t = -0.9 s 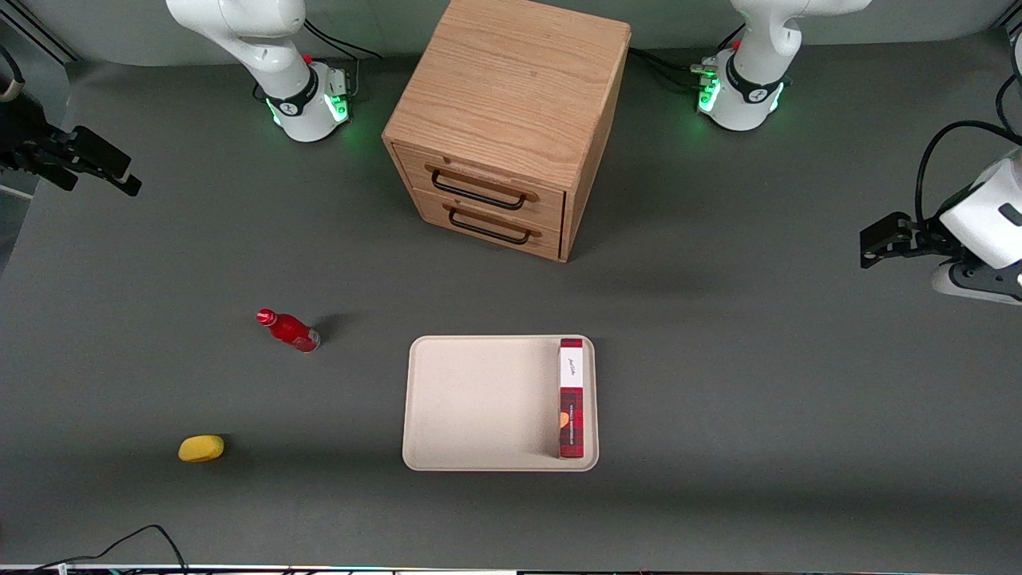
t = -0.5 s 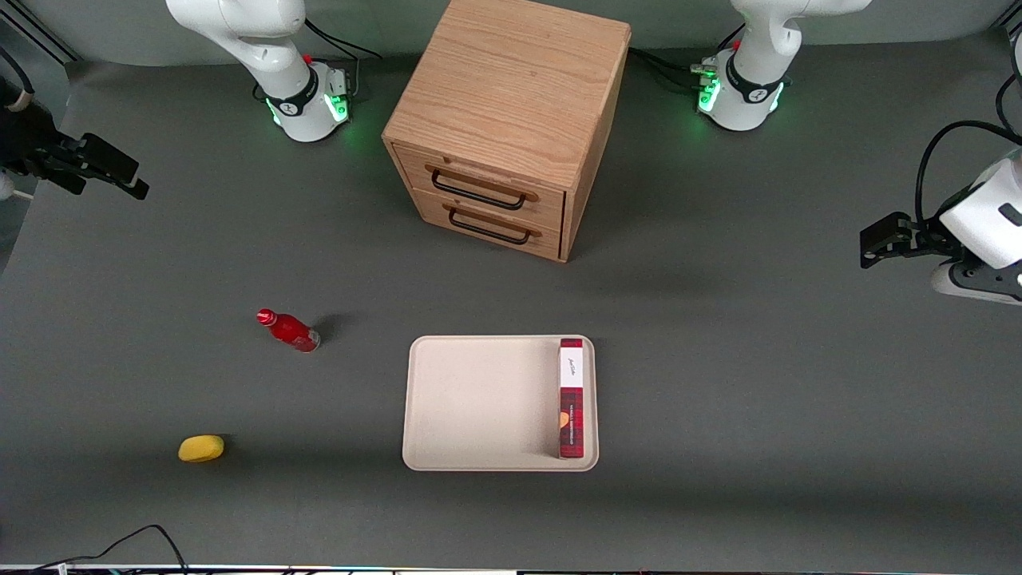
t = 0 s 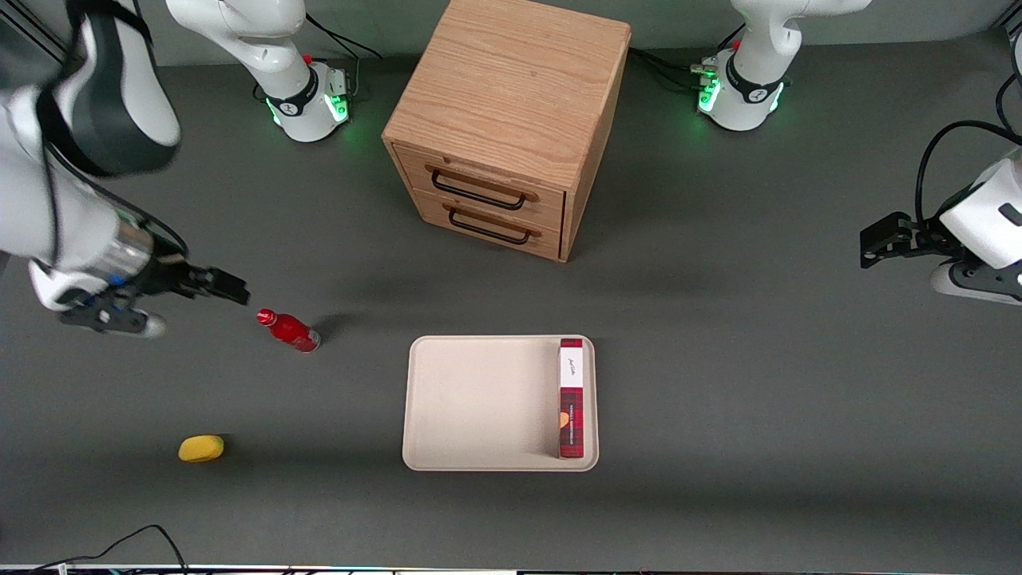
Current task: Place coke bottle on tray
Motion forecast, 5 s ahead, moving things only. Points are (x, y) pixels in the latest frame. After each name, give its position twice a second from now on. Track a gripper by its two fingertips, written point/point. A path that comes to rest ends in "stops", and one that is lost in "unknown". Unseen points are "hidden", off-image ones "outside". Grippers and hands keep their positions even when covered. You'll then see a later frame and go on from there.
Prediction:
red coke bottle: (291, 331) (291, 331) (267, 323) (243, 316) (219, 308) (300, 360) (369, 406) (407, 431) (414, 433) stops
gripper: (197, 294)/(246, 300) (238, 319)/(282, 328) (253, 317)/(288, 325) (264, 323)/(278, 326) (184, 291)/(203, 295) (247, 323)/(266, 328) (355, 402)/(368, 411) (384, 418)/(397, 428) (386, 419)/(403, 432) (336, 383)/(380, 412) (163, 243)/(228, 260)

